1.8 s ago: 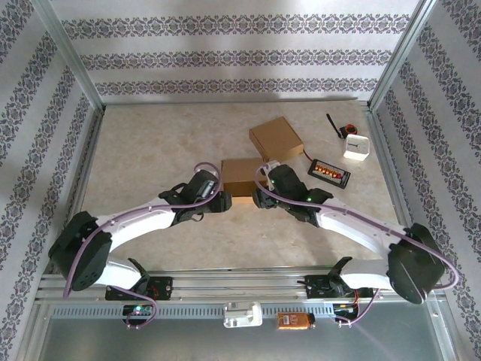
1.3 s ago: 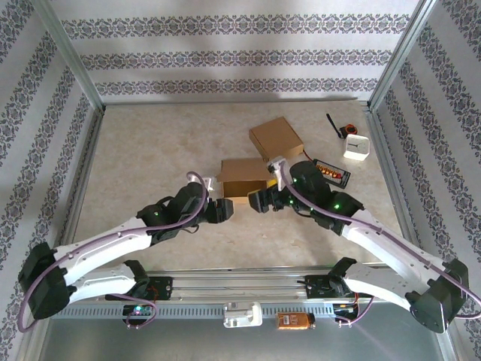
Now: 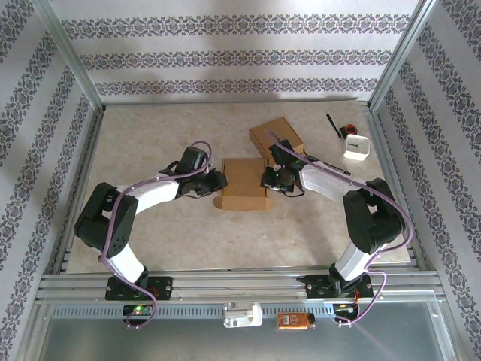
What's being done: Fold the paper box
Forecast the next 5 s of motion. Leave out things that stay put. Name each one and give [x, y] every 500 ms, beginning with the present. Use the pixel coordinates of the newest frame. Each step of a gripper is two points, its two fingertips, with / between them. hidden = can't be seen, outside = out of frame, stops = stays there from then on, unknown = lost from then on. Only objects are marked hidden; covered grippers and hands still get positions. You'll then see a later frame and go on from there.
brown cardboard box with flaps: [243, 184] [241, 185] [242, 183] [242, 180] [243, 179] [245, 177] [245, 175] [243, 173] [241, 171] [234, 164] [228, 158]
robot's left gripper: [223, 186]/[227, 184] [213, 177]/[224, 172] [223, 181]/[226, 180] [212, 171]/[227, 164] [221, 176]/[234, 167] [222, 175]/[234, 165] [220, 178]/[234, 169] [234, 176]/[241, 170] [229, 173]/[236, 167] [222, 166]/[228, 158] [218, 163]/[223, 153]
robot's right gripper: [265, 184]/[272, 186] [258, 176]/[269, 179] [258, 178]/[262, 179] [260, 174]/[262, 176] [263, 174]/[265, 176] [266, 173]/[268, 175] [267, 174]/[269, 175] [266, 173]/[270, 175] [266, 166]/[280, 170] [236, 199]/[244, 175] [234, 178]/[237, 161]

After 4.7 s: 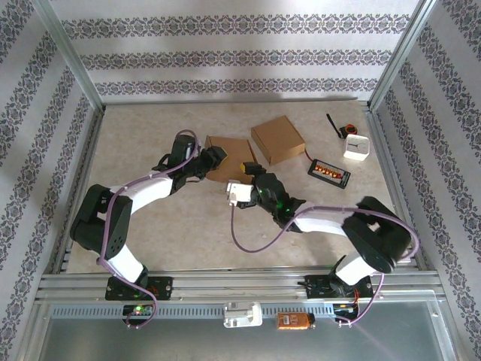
brown cardboard box with flaps: [231, 160] [227, 157] [234, 153] [236, 159] [242, 191] [236, 192] stops
robot's left gripper: [220, 165]/[226, 156] [217, 162]/[222, 152] [208, 156]/[219, 140] [156, 139]/[181, 133] [166, 160]/[191, 160] [175, 171]/[197, 170] [190, 168]/[210, 182] [199, 174]/[213, 187] [204, 175]/[213, 183] [209, 178]/[211, 179] [211, 179]/[212, 180]
robot's right gripper: [236, 190]/[242, 167] [233, 172]/[236, 159] [239, 166]/[242, 158] [251, 166]/[253, 154] [246, 192]/[246, 182] [238, 194]/[238, 179] [238, 193]/[238, 178] [240, 195]/[240, 181] [241, 194]/[241, 180] [237, 189]/[240, 172] [251, 169]/[265, 159]

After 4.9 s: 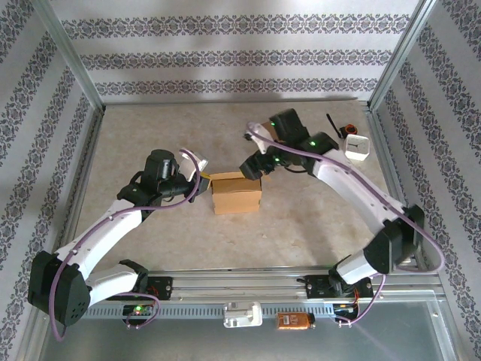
robot's left gripper: [210, 178]/[211, 180] [211, 179]/[213, 181] [211, 179]/[212, 180] [213, 177]/[214, 178] [216, 176]/[218, 177] [218, 174]/[219, 174] [217, 173]/[219, 173] [217, 176]/[219, 176] [212, 184]/[214, 184] [211, 184]/[212, 184] [213, 181]/[215, 180]
robot's right gripper: [242, 169]/[255, 156] [263, 177]/[272, 172] [265, 173]/[266, 172] [263, 174]/[265, 174] [265, 181]/[267, 181] [263, 182]/[265, 182] stops

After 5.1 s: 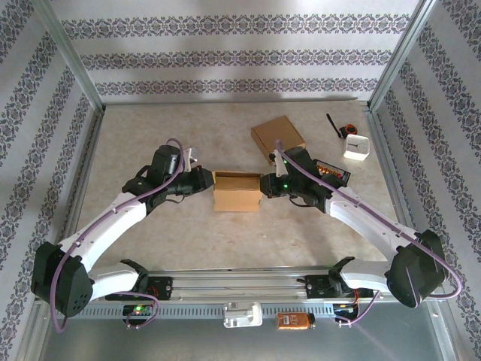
robot's left gripper: [214, 180]/[215, 179] [214, 181]/[216, 180] [215, 181]/[216, 180] [215, 181]/[216, 180] [215, 181]/[216, 181] [215, 183]/[216, 183] [213, 195]/[214, 194] [208, 196]/[212, 194] [205, 180]/[213, 180] [207, 184]/[211, 184] [211, 186]/[211, 186]
robot's right gripper: [260, 185]/[263, 184] [260, 179]/[265, 179] [264, 175]/[273, 174] [262, 174]/[264, 174] [262, 175]/[263, 175] [262, 176]/[263, 176] [260, 181]/[261, 181] [259, 184]/[261, 183] stops

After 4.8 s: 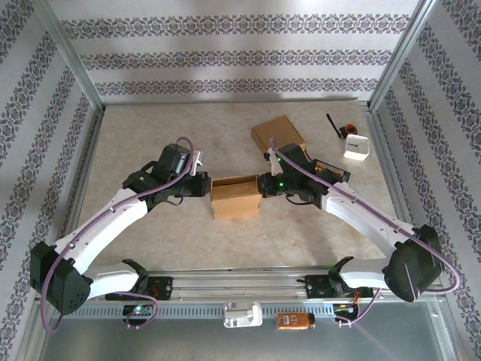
brown cardboard box with flaps: [236, 197] [236, 199] [236, 201] [236, 202] [236, 202] [238, 203] [239, 204] [238, 211] [234, 227] stops
robot's left gripper: [211, 185]/[211, 185] [212, 193]/[212, 193] [212, 202]/[212, 202] [212, 202]/[212, 202] [211, 202]/[213, 202] [204, 202]/[212, 202] [211, 197]/[222, 191] [214, 209]/[219, 206] [206, 235]/[217, 230] [208, 245]/[225, 241] [206, 228]/[225, 229]
robot's right gripper: [258, 185]/[259, 185] [260, 189]/[261, 189] [260, 196]/[265, 195] [259, 184]/[268, 184] [258, 184]/[262, 185] [260, 187]/[263, 188] [260, 179]/[270, 181] [258, 196]/[263, 196] [270, 226]/[281, 225] [266, 233]/[284, 235] [255, 230]/[268, 233]

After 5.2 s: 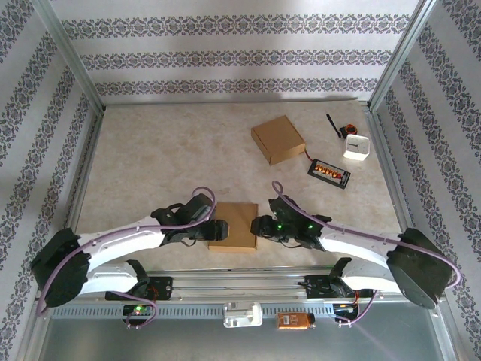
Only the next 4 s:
brown cardboard box with flaps: [234, 227] [232, 210] [229, 167] [227, 151] stops
robot's left gripper: [210, 231]/[226, 232] [210, 217]/[222, 215] [210, 159]/[219, 156] [206, 157]/[219, 152] [179, 149]/[200, 148] [131, 183]/[160, 180] [125, 180]/[152, 177] [135, 171]/[160, 170] [142, 170]/[166, 169]
robot's right gripper: [252, 229]/[261, 232] [246, 209]/[252, 211] [244, 157]/[249, 159] [236, 146]/[249, 151] [268, 122]/[290, 125] [321, 173]/[348, 178] [312, 170]/[337, 171] [312, 164]/[338, 165] [312, 164]/[338, 165]

